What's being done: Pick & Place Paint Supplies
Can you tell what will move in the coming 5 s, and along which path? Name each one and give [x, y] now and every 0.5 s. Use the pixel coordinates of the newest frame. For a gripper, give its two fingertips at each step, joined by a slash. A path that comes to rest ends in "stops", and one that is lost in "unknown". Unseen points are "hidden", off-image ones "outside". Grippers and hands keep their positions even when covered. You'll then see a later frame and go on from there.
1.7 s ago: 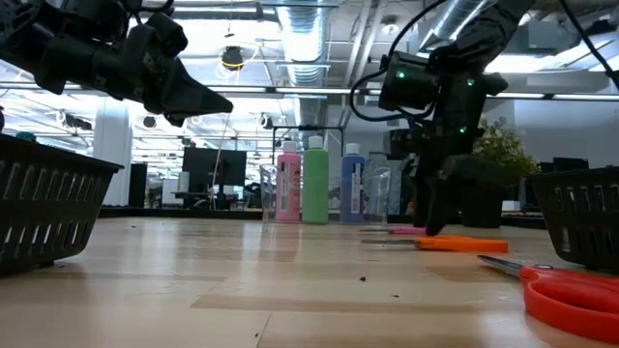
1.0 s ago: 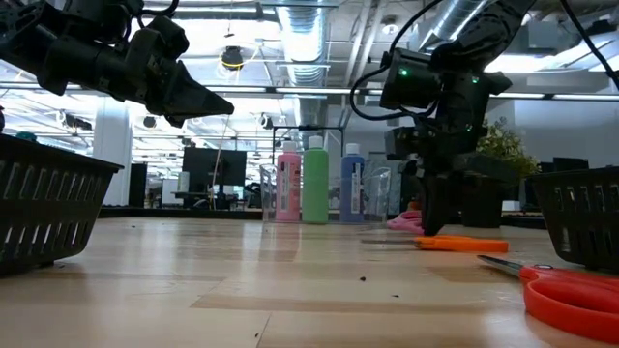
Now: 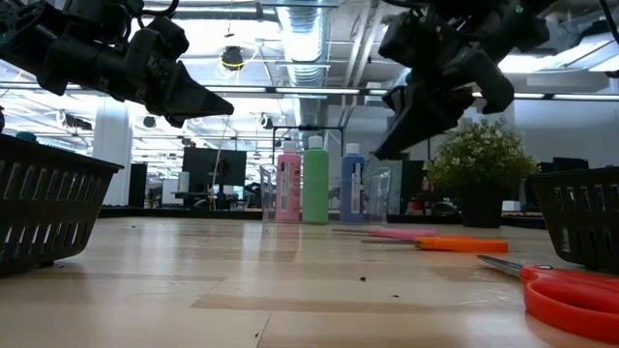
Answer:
robot's right gripper: [378, 156]/[378, 156] [409, 225]/[404, 224] [403, 253]/[392, 249] [412, 238]/[411, 238] [423, 217]/[423, 217] [432, 225]/[426, 225] [433, 256]/[425, 253] [420, 249]/[420, 249] [409, 234]/[409, 234] [389, 210]/[389, 210] [391, 211]/[371, 207]

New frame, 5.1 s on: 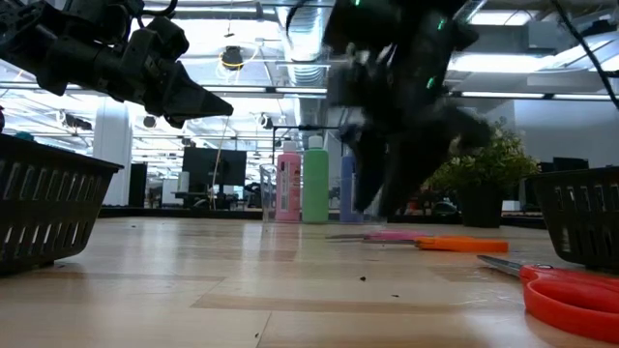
pink scissors: [385, 236] [397, 237] [408, 236] [406, 215] [386, 235] [386, 235] [390, 235] [395, 235] [410, 235] [454, 233] [443, 231]
robot's left gripper: [232, 110]/[232, 110] [231, 112]/[231, 112] [231, 112]/[231, 112] [231, 113]/[231, 113] [230, 109]/[230, 109] [318, 187]/[318, 186] [371, 217]/[377, 212] [371, 253]/[379, 257] [372, 257]/[373, 259] [361, 207]/[361, 207] [406, 186]/[407, 181]
robot's right gripper: [384, 218]/[363, 212] [390, 257]/[382, 254] [387, 254]/[387, 254] [378, 210]/[378, 210] [350, 149]/[350, 149] [313, 28]/[313, 28] [417, 9]/[417, 9] [456, 0]/[456, 0] outside outside [455, 12]/[455, 12]

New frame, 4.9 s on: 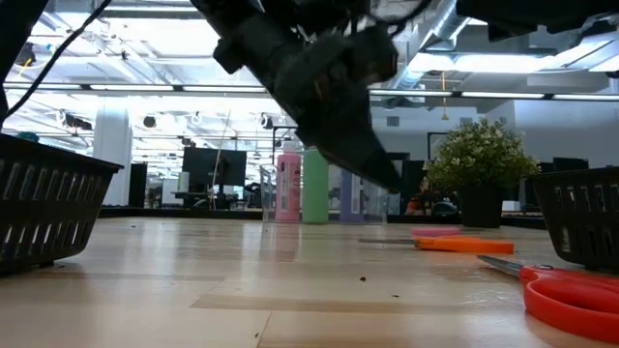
orange scissors: [447, 245] [449, 244] [451, 244] [453, 244] [365, 202] [253, 96] [44, 4] [17, 130] [19, 211] [19, 245] [19, 246]
robot's left gripper: [400, 186]/[401, 184] [432, 228]/[442, 223] [422, 283]/[428, 288] [406, 281]/[409, 284] [337, 209]/[338, 210] [254, 99]/[252, 94] outside outside outside [175, 51]/[141, 18] [255, 76]/[247, 60]
robot's right gripper: [460, 8]/[460, 8] [455, 14]/[455, 14] [455, 15]/[455, 15] [463, 11]/[463, 11] [463, 9]/[463, 9] outside [421, 46]/[421, 46] [421, 34]/[421, 34] [421, 40]/[421, 40] [389, 141]/[386, 145] [399, 181]/[401, 182]

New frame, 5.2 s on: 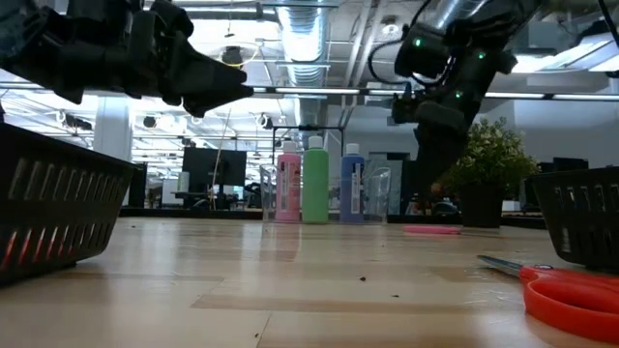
pink scissors: [440, 230] [435, 229] [429, 228] [424, 227] [390, 171] hidden hidden hidden hidden hidden hidden
robot's left gripper: [252, 89]/[246, 75] [253, 87]/[246, 73] [253, 88]/[246, 74] [252, 90]/[246, 77] [252, 91]/[245, 78] [236, 95]/[218, 78] outside outside outside outside outside
robot's right gripper: [412, 187]/[416, 191] [423, 229]/[429, 230] [421, 245]/[424, 244] [419, 245]/[419, 245] [395, 196]/[395, 196] [302, 46]/[302, 46] outside outside outside outside outside

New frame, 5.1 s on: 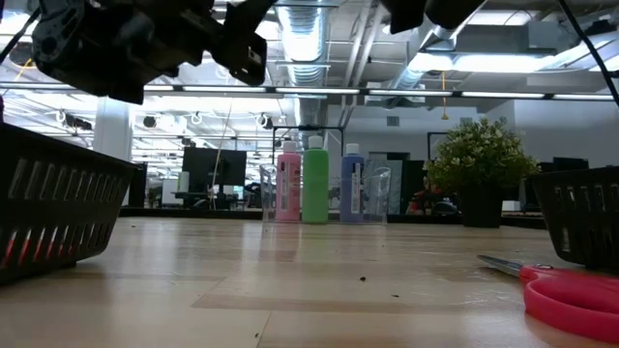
robot's left gripper: outside outside [279, 9]/outside [238, 58]/[216, 38] [201, 23]/[184, 3] [200, 20]/[184, 1] [199, 20]/[184, 1] [203, 59]/[188, 42] [230, 91]/[214, 77] [230, 110]/[215, 98] [279, 99]/[259, 86]
robot's right gripper: outside outside outside outside outside outside [12, 52]/[11, 73] [228, 54]/[203, 90] outside/[100, 8] outside [409, 37]/[399, 48]

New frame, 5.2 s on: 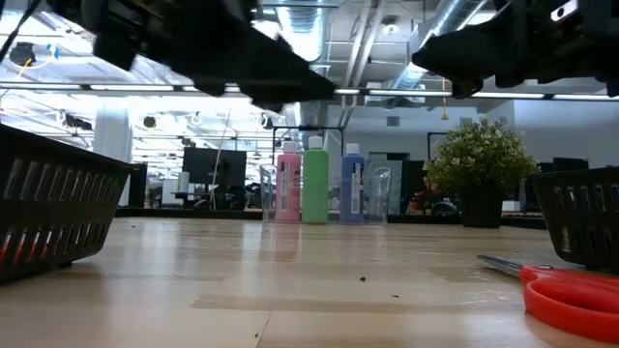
red scissors: [564, 293] [564, 293] [564, 293] [564, 293] [546, 287] [458, 258] [343, 239] [318, 236] [318, 236] [322, 235] [326, 233]
robot's left gripper: [333, 87]/[311, 69] [485, 151]/[481, 132] [537, 149]/[540, 141] [545, 143]/[545, 143] [615, 271]/[615, 271] [434, 282]/[434, 282] [373, 168]/[373, 168] [295, 161]/[294, 159] [289, 185]/[277, 184] [303, 217]/[297, 221] [302, 236]/[295, 240]
robot's right gripper: [425, 48]/[415, 58] [422, 49]/[413, 59] [419, 51]/[411, 61] [416, 54]/[408, 63] [411, 55]/[405, 64] [416, 53]/[408, 62] [417, 53]/[409, 63] [395, 84]/[391, 91] [370, 134]/[367, 138] [374, 142]/[372, 145] [376, 140]/[374, 142]

